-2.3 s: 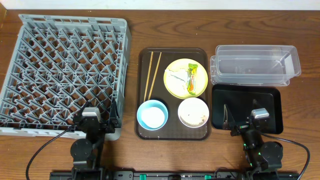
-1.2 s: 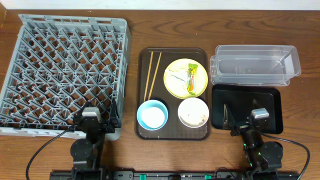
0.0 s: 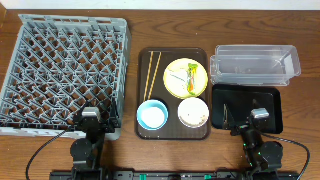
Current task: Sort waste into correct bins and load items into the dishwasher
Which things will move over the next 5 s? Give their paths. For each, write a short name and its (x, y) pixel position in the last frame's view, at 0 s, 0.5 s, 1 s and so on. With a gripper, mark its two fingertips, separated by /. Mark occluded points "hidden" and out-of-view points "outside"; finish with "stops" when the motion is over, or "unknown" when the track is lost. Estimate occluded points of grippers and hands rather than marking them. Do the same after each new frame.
crumpled white napkin: (177, 78) (177, 78) (177, 78) (177, 78) (177, 78) (177, 77) (177, 77) (190, 74) (209, 72) (227, 69) (233, 69)
left gripper: (87, 102)/(114, 101) (89, 101)/(115, 101) (91, 100)/(118, 101) (96, 98)/(120, 101) (118, 91)/(124, 95) (129, 87)/(127, 92) (131, 85)/(128, 90) stops
right gripper: (225, 105)/(254, 100) (224, 105)/(253, 100) (222, 106)/(250, 99) (220, 105)/(244, 96) (212, 84)/(218, 77) (198, 77)/(198, 70) (178, 82)/(183, 74) (186, 79)/(191, 72) (204, 73)/(207, 67) (221, 68)/(224, 62) (198, 77)/(206, 72)

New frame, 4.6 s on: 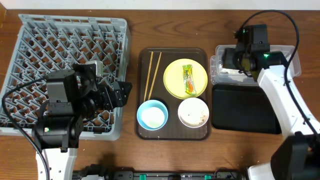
green and orange snack wrapper: (189, 80) (189, 80) (200, 76) (217, 71) (235, 65) hidden hidden hidden hidden (226, 66) (226, 66)
right gripper: (226, 66)/(228, 61) (188, 81)/(198, 76) (195, 80)/(202, 76) (214, 72)/(219, 68) (234, 64)/(235, 60) (214, 74)/(216, 67) (194, 83)/(197, 75) (189, 97)/(192, 91) (183, 111)/(187, 106) (181, 116)/(186, 112) (185, 108)/(189, 104)

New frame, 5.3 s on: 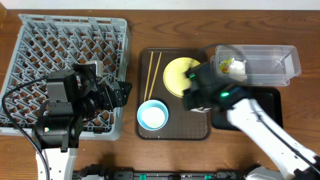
white bowl: (201, 98) (221, 95) (233, 92) (231, 94) (232, 92) (229, 89) (224, 87) (211, 88) (193, 92) (189, 101) (189, 109)
rice and food scraps: hidden (235, 101) (238, 102) (237, 109) (237, 109) (237, 108) stops
right gripper: (187, 103)/(190, 99) (216, 94)/(215, 91) (234, 90)/(231, 87) (235, 93)/(233, 90) (235, 91)/(232, 88) (232, 89)/(229, 86) (227, 87)/(224, 85) (214, 90)/(211, 87) (194, 95)/(191, 92) (184, 106)/(185, 103) (177, 116)/(181, 112)

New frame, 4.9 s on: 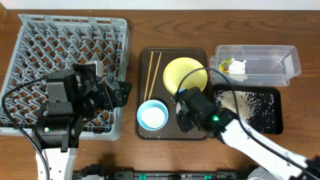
white cup: (153, 117) (153, 117) (153, 117) (157, 108) (160, 96) (160, 92) (158, 91) (158, 89) (152, 89) (111, 98) hidden
left gripper: (131, 85)/(129, 90) (131, 85)/(129, 90) (131, 85)/(129, 90) (130, 78)/(127, 83) (135, 76)/(133, 81) (148, 85)/(146, 88) (155, 91)/(152, 92) (155, 91)/(152, 92) (150, 91)/(147, 92) (114, 98)/(111, 100) (66, 104)/(63, 110)
right gripper: (178, 116)/(183, 113) (170, 113)/(175, 109) (162, 113)/(168, 108) (165, 106)/(169, 101) (172, 91)/(172, 86) (173, 85)/(173, 80) (171, 83)/(170, 79) (171, 81)/(168, 73) (175, 77)/(170, 67) (186, 76)/(182, 72) (183, 80)/(180, 75)

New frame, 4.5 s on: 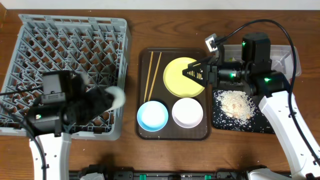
white cup: (111, 98) hidden (63, 120) hidden hidden hidden hidden hidden hidden hidden hidden
left gripper: (114, 98)/(111, 100) (66, 104)/(63, 110) (66, 100)/(63, 113) (88, 93)/(86, 103) (121, 91)/(119, 96) (133, 93)/(131, 96) stops
right gripper: (186, 76)/(182, 72) (183, 80)/(180, 75) (182, 82)/(178, 78) (179, 85)/(175, 81) (176, 91)/(171, 83) (178, 93)/(173, 82) (186, 93)/(180, 79) (219, 91)/(237, 88) (230, 98)/(255, 99) (228, 103)/(251, 106) (227, 103)/(251, 106)

